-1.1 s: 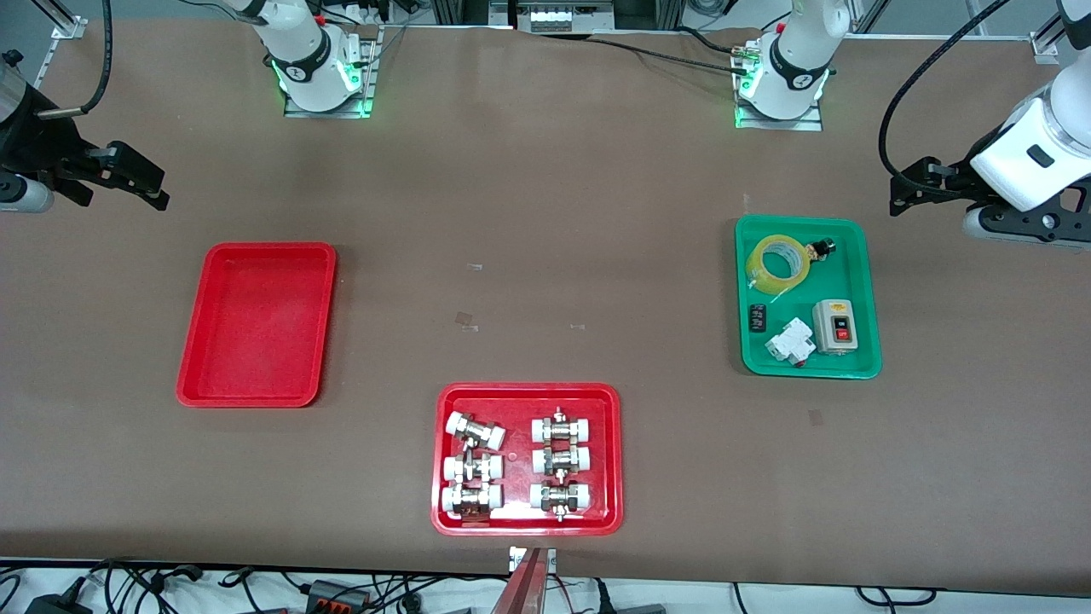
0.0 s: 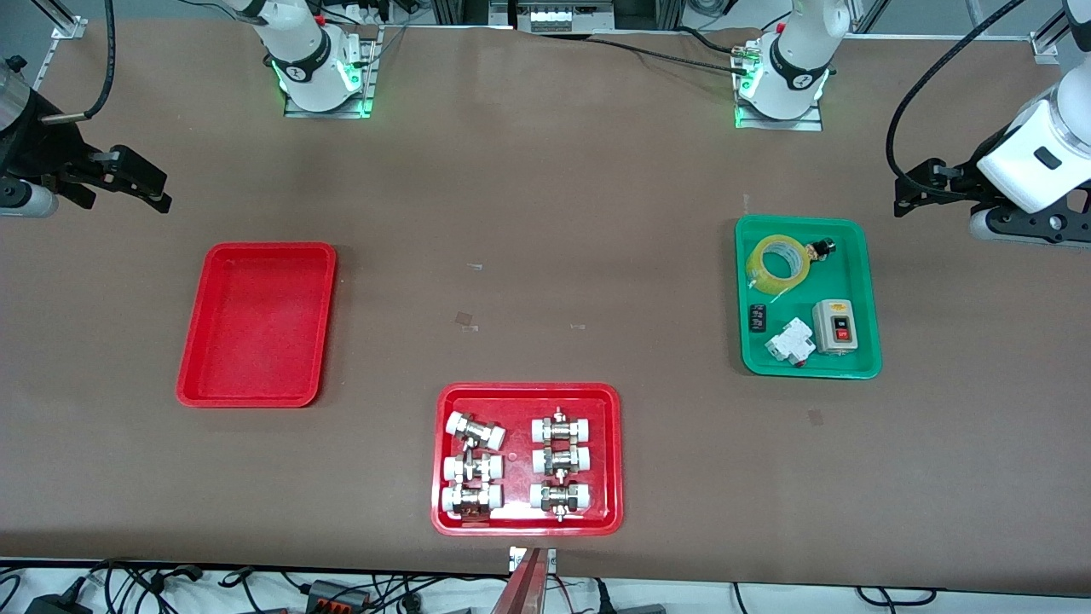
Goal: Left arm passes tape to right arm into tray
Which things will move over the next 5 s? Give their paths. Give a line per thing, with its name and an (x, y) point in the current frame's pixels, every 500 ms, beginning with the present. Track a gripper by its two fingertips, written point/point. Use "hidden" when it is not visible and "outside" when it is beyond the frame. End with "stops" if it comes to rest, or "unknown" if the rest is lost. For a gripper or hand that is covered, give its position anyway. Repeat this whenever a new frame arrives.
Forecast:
yellow tape roll: (777, 263) (777, 263) (777, 263) (777, 263) (777, 261) (775, 257) (788, 254) (729, 261) (612, 276) (494, 292) (439, 326)
robot's left gripper: (897, 211)/(967, 218) (873, 247)/(934, 252) (807, 274)/(855, 279) (784, 257)/(827, 260) (775, 251)/(816, 251) (788, 252)/(801, 252) (800, 249)/(810, 249) (819, 235)/(832, 237) (718, 242)/(730, 246) (514, 282)/(525, 280) (448, 307)/(456, 300)
robot's right gripper: (95, 202)/(164, 207) (95, 203)/(165, 207) (95, 203)/(165, 207) (95, 203)/(165, 207) (95, 203)/(165, 207) (96, 203)/(165, 207) (97, 203)/(166, 207) (96, 203)/(165, 207) (94, 206)/(164, 211) (143, 217)/(204, 219) (251, 242)/(293, 227)

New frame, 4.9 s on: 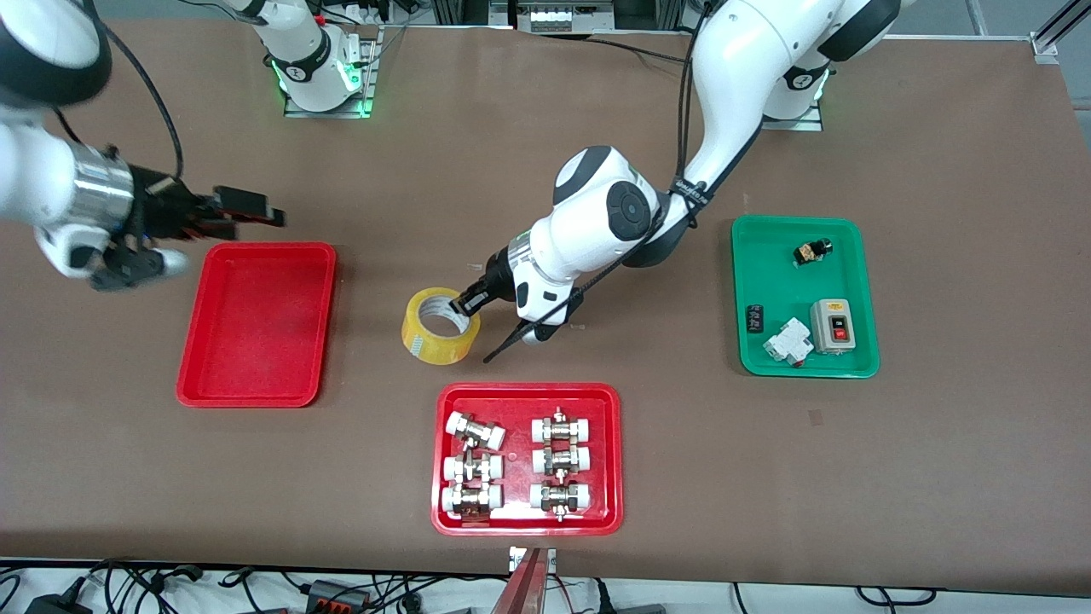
yellow tape roll: (440, 326) (431, 327) (433, 329) (433, 331) (433, 333) (433, 336) (384, 329) (299, 313) (273, 310) stops
robot's left gripper: (452, 306)/(460, 299) (438, 305)/(445, 297) (440, 308)/(446, 300) (440, 309)/(446, 301) (441, 311)/(447, 303) (442, 331)/(458, 308) (595, 324)/(627, 279) (767, 288)/(813, 244) (833, 279)/(903, 265) (845, 256)/(912, 242) (845, 239)/(913, 224)
robot's right gripper: (234, 233)/(279, 220) (321, 310)/(352, 288) (366, 346)/(394, 324) (396, 348)/(423, 327) (407, 348)/(424, 335) (407, 350)/(423, 337) (365, 350)/(380, 338) (262, 326)/(272, 313) (254, 319)/(263, 304) (239, 344)/(265, 313) (188, 317)/(238, 294)

